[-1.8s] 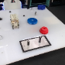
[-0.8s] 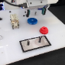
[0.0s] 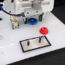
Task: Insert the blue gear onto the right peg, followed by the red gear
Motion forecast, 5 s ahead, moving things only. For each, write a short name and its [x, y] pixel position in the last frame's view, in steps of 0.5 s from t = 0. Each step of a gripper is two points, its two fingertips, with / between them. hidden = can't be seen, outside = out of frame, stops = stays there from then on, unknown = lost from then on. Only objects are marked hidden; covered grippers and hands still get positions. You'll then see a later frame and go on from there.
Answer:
blue gear: [32, 21] [33, 21] [34, 20] [36, 18] [38, 19] [40, 21] [41, 27] [43, 34] [42, 35] [42, 36] [42, 36]
gripper: [20, 27]/[35, 23] [22, 27]/[34, 23] [23, 25]/[33, 23] [24, 24]/[35, 21] [24, 24]/[37, 21] [24, 27]/[38, 24] [26, 36]/[41, 32] [27, 44]/[42, 40] [27, 47]/[41, 43] [26, 46]/[41, 42] [26, 47]/[41, 43]

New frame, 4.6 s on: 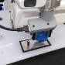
blue gear: [41, 37] [42, 36] [40, 35] [39, 36] [39, 36] [40, 36] [40, 36] [40, 37] [41, 37] [41, 38] [41, 39]
gripper: [26, 47]/[41, 43] [26, 47]/[41, 43] [25, 46]/[40, 42] [23, 47]/[38, 43] [24, 47]/[39, 43] [24, 45]/[39, 41] [24, 47]/[39, 43] [25, 47]/[40, 43] [26, 48]/[40, 43] [26, 48]/[41, 44] [26, 49]/[41, 45]

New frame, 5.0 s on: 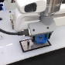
blue gear: [41, 39] [40, 41] [41, 41] [40, 41] stops
red gear: [44, 30] [44, 30] [44, 30] [44, 30] [44, 30] [44, 30] [44, 30] [44, 31] [45, 30] [48, 28] [50, 27]
gripper: [26, 49]/[41, 45] [27, 52]/[40, 48] [27, 52]/[41, 47] [25, 46]/[46, 40] [28, 38]/[47, 32] [30, 34]/[48, 29] [30, 38]/[47, 33] [32, 38]/[46, 34] [35, 37]/[43, 35] [37, 33]/[46, 30] [38, 35]/[48, 32]

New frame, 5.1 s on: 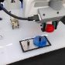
red gear: [49, 28] [46, 33] [44, 36] [44, 35] [43, 36] [42, 35] [41, 35] [41, 36] [42, 35] [41, 37] [40, 39]
gripper: [37, 36]/[47, 33] [33, 43]/[44, 40] [31, 46]/[42, 43] [31, 44]/[41, 41] [30, 46]/[40, 43] [29, 46]/[39, 43] [27, 45]/[38, 42] [27, 46]/[38, 44] [29, 45]/[39, 42] [28, 46]/[38, 43] [28, 49]/[38, 46]

